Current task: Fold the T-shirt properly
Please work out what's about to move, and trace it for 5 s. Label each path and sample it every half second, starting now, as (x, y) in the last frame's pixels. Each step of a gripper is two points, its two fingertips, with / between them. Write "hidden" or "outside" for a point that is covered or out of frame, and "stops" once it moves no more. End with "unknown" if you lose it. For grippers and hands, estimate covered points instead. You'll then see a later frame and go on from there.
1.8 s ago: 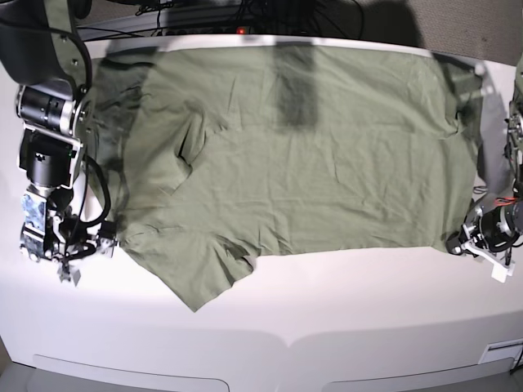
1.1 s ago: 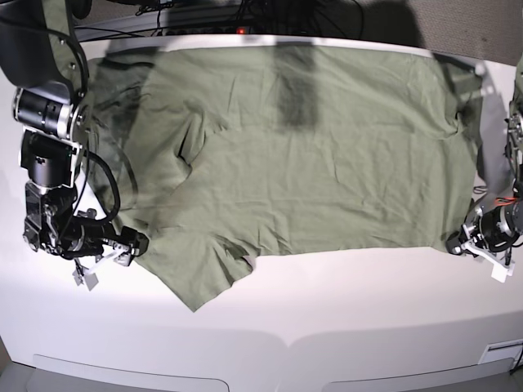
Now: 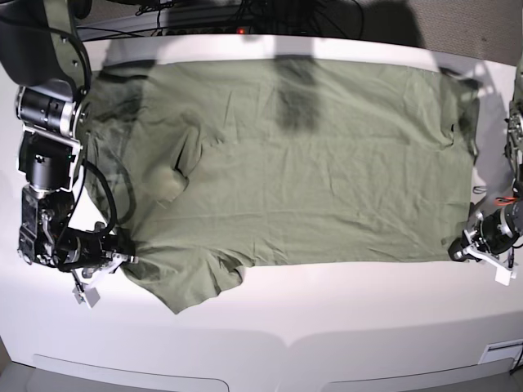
green T-shirt: (276, 167) (272, 167) (267, 159) (261, 147) (255, 136) (253, 129) (253, 129) (257, 131) (260, 131) (262, 149) (264, 165)
robot's left gripper: (452, 257)/(452, 257) (441, 256)/(441, 256) (444, 241)/(444, 241) (465, 233)/(465, 233) (462, 188)/(462, 188) (461, 177)/(460, 177) (445, 173)/(445, 173) (458, 163)/(449, 161) (454, 169)/(445, 167) (430, 167)/(420, 165) (454, 189)/(442, 187)
robot's right gripper: (137, 261)/(135, 261) (130, 261)/(129, 261) (123, 250)/(121, 251) (95, 226)/(94, 227) (94, 211)/(92, 213) (99, 171)/(83, 182) (105, 233)/(82, 241) (108, 220)/(86, 225) (139, 188)/(119, 195) (159, 174)/(138, 180) (146, 208)/(124, 210)

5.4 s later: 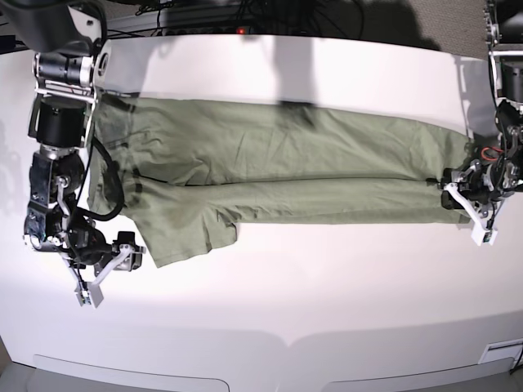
green T-shirt: (266, 167) (266, 167) (266, 167) (266, 167) (269, 165) (277, 160) (284, 157) (285, 155) (282, 153) (281, 146) (281, 140)
robot's left gripper: (455, 192)/(443, 191) (456, 189)/(444, 188) (456, 189)/(444, 188) (456, 189)/(444, 188) (457, 189)/(445, 188) (473, 188)/(461, 185) (481, 195)/(453, 188) (499, 227)/(470, 218) (489, 224)/(460, 215) (459, 179)/(428, 171) (467, 171)/(437, 164)
robot's right gripper: (140, 261)/(117, 262) (146, 251)/(124, 249) (172, 249)/(157, 248) (165, 257)/(164, 257) (163, 240)/(162, 240) (153, 201)/(153, 202) (155, 200)/(154, 201) (143, 169)/(143, 169) (126, 149)/(126, 150) (124, 144)/(123, 144) (120, 90)/(112, 98)

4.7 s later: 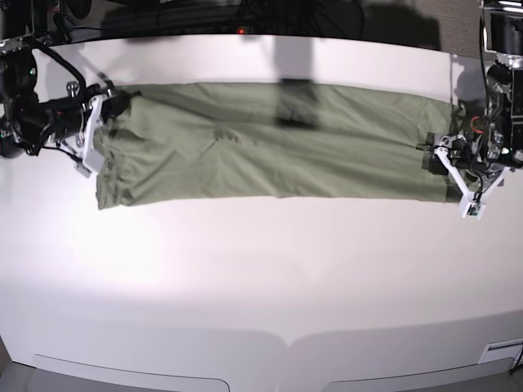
green T-shirt: (281, 142) (281, 138) (280, 139) (281, 154) (282, 167) stops
robot's left gripper: (466, 173)/(436, 166) (468, 171)/(437, 164) (469, 171)/(438, 164) (472, 176)/(441, 170) (492, 205)/(461, 199) (481, 221)/(450, 213) (481, 197)/(450, 189) (471, 188)/(457, 186) (469, 187)/(460, 185) (467, 185)/(466, 185) (467, 206)/(466, 206)
robot's right gripper: (124, 114)/(123, 114) (131, 89)/(120, 100) (142, 143)/(132, 154) (177, 172)/(163, 177) (152, 200)/(137, 202) stops

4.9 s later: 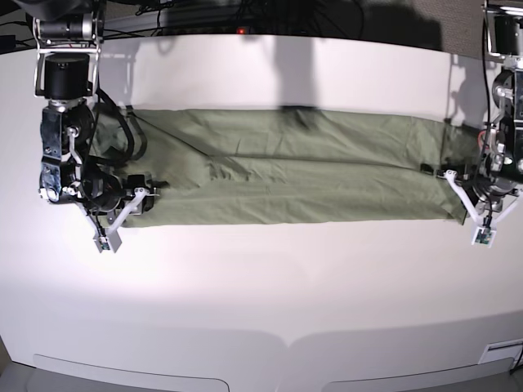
green T-shirt: (282, 168) (281, 168) (277, 166) (276, 166) (276, 165) (276, 165) (276, 165) (273, 164) stops
robot's left gripper: (466, 203)/(466, 203) (465, 175)/(465, 175) (472, 155)/(471, 155) (487, 155)/(472, 146) (498, 182)/(473, 168) (452, 193)/(426, 183) (458, 197)/(431, 190) (460, 186)/(434, 177) (453, 201)/(425, 191) (446, 198)/(418, 189) (445, 164)/(419, 154)
robot's right gripper: (152, 197)/(136, 200) (152, 197)/(136, 199) (152, 197)/(136, 199) (152, 197)/(136, 199) (156, 204)/(140, 207) (157, 207)/(141, 210) (157, 206)/(141, 209) (156, 207)/(141, 210) (214, 248)/(199, 254) (261, 213)/(246, 219) (256, 213)/(241, 219)

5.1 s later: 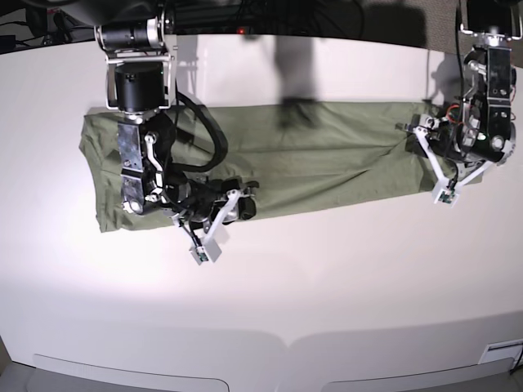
robot's left gripper: (447, 160)/(420, 149) (434, 169)/(406, 155) (427, 166)/(408, 142) (411, 158)/(397, 132) (419, 149)/(407, 121) (424, 170)/(410, 142) (412, 153)/(398, 129) (410, 141)/(397, 117) (417, 133)/(405, 110) (414, 113)/(402, 90) (423, 142)/(411, 116)
robot's right gripper: (255, 213)/(240, 219) (254, 214)/(239, 220) (258, 211)/(243, 217) (257, 211)/(242, 217) (257, 213)/(242, 218) (257, 211)/(242, 217) (258, 211)/(244, 216) (258, 211)/(244, 216) (253, 213)/(238, 219) (252, 224)/(237, 230) (252, 223)/(237, 229)

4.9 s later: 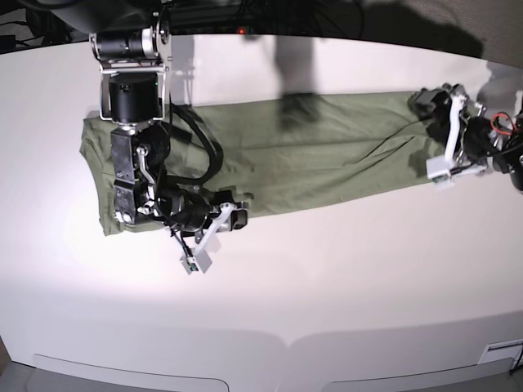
robot's left gripper: (433, 120)/(422, 96) (419, 146)/(409, 124) (410, 135)/(406, 128) (411, 129)/(411, 128) (417, 122)/(416, 121) (419, 93)/(419, 92) (418, 80)/(418, 80) (411, 81)/(411, 80) (415, 76)/(415, 76) (421, 93)/(411, 72) (438, 153)/(423, 132)
robot's right gripper: (251, 224)/(237, 229) (251, 222)/(236, 228) (251, 222)/(236, 227) (249, 222)/(234, 227) (247, 225)/(232, 230) (245, 253)/(230, 259) (211, 239)/(196, 244) (241, 213)/(228, 217) (227, 205)/(212, 211) stops

